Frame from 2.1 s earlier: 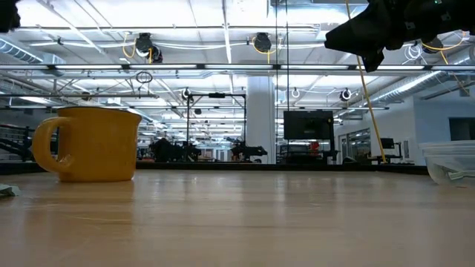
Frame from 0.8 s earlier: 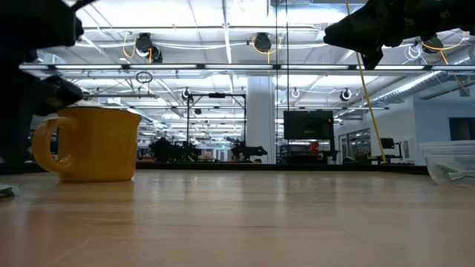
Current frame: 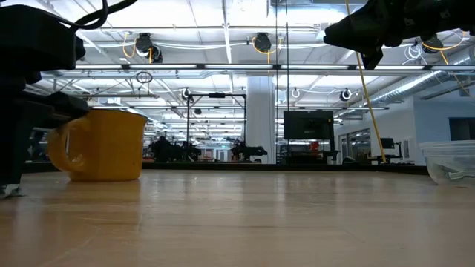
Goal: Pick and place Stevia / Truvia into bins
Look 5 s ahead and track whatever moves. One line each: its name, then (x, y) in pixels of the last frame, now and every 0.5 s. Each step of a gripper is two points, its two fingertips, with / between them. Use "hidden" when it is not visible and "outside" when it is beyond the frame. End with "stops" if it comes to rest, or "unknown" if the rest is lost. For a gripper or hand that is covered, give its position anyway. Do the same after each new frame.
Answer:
robot's left gripper: (1, 200)/outside outside outside outside outside (70, 55)/(46, 45) (112, 50)/(92, 46) (133, 60)/(118, 59) (135, 62)/(121, 61) stops
robot's right gripper: (329, 33)/(327, 39) (329, 33)/(327, 39) (329, 33)/(327, 39) (328, 31)/(327, 37) outside outside outside outside outside outside outside

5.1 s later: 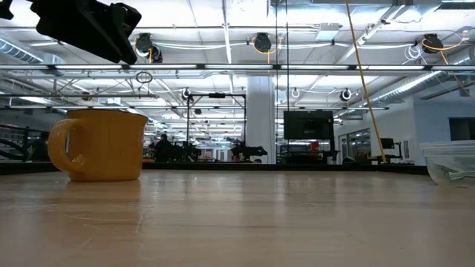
green sweetener packet: hidden hidden hidden hidden hidden hidden (459, 93) (467, 116) (462, 159) (462, 166) (462, 167)
robot's left gripper: (136, 61)/(122, 60) (136, 61)/(122, 60) (136, 61)/(122, 59) (128, 60)/(112, 57) (128, 60)/(112, 57) (128, 60)/(112, 57) (133, 62)/(118, 59) (134, 62)/(119, 60) (142, 62)/(130, 61) (143, 21)/(141, 22) (85, 20)/(79, 13)
robot's right gripper: outside outside outside outside outside outside outside outside outside (447, 97)/(448, 95) (382, 44)/(381, 46)

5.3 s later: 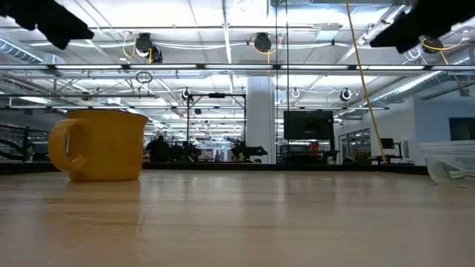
robot's left gripper: (92, 36)/(86, 29) (92, 19)/(86, 12) (91, 26)/(85, 19) outside (101, 13)/(94, 3) (104, 36)/(96, 26) (104, 53)/(97, 44) stops
robot's right gripper: (380, 37)/(375, 42) (401, 20)/(395, 27) (407, 28)/(399, 34) (405, 20)/(397, 26) (398, 29)/(391, 35) (398, 27)/(391, 33) (386, 55)/(381, 60) (387, 72)/(382, 76) stops

